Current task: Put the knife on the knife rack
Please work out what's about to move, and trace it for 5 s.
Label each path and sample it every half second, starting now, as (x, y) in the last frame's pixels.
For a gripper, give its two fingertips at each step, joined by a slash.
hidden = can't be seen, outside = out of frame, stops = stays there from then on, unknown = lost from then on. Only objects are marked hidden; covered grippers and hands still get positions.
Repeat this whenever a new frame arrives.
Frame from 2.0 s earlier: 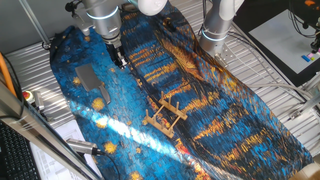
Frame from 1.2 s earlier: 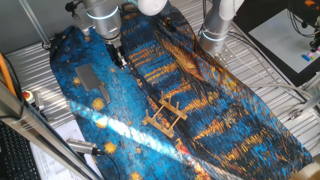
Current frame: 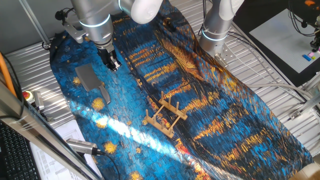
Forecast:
gripper: (113, 71)/(113, 71) (108, 71)/(108, 71) (107, 70)/(107, 70) (107, 70)/(107, 70) (107, 70)/(107, 70) (107, 70)/(107, 70) (107, 69)/(107, 69) (107, 70)/(107, 70) (105, 72)/(105, 72) stops

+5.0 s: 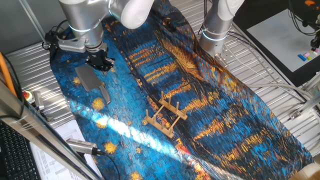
gripper: (105, 73)/(105, 73) (105, 73)/(105, 73) (104, 75)/(104, 75) (101, 77)/(101, 77) (101, 79)/(101, 79) (102, 81)/(100, 82) (103, 83)/(99, 85) (104, 84)/(100, 86) (104, 84)/(100, 86) stops

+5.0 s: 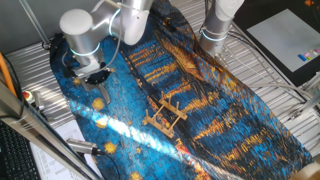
gripper: (101, 84)/(101, 84) (99, 86)/(95, 88) (100, 86)/(97, 88) (104, 85)/(97, 89) (104, 86)/(97, 90) stops

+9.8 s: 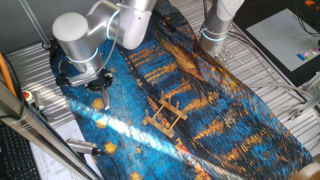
gray cleaver knife: (98, 83) (98, 83) (98, 83) (102, 83) (105, 83) (109, 85) (113, 86) (115, 87) (117, 89) (124, 91) (133, 95)
gripper: (106, 89)/(101, 91) (107, 89)/(102, 90) (107, 89)/(102, 90) (107, 88)/(102, 90) (112, 90)/(107, 92) (120, 93)/(115, 94) (121, 94)/(116, 95) (121, 94)/(116, 95) (123, 96)/(118, 97) (131, 100)/(126, 101) (141, 105)/(136, 105)

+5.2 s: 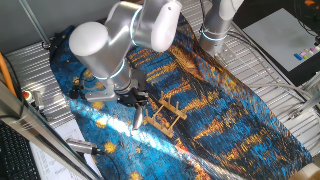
gray cleaver knife: (137, 96) (139, 97) (140, 97) (142, 98) (145, 99) (151, 101) (157, 102) (159, 104) (161, 107) (163, 108) (163, 109)
gripper: (143, 107)/(138, 107) (145, 108)/(139, 109) (145, 108)/(139, 108) (145, 109)/(139, 109) (148, 110)/(143, 110) (152, 112)/(147, 111) (156, 115)/(151, 114) (158, 118)/(154, 117) (160, 121)/(155, 120) stops

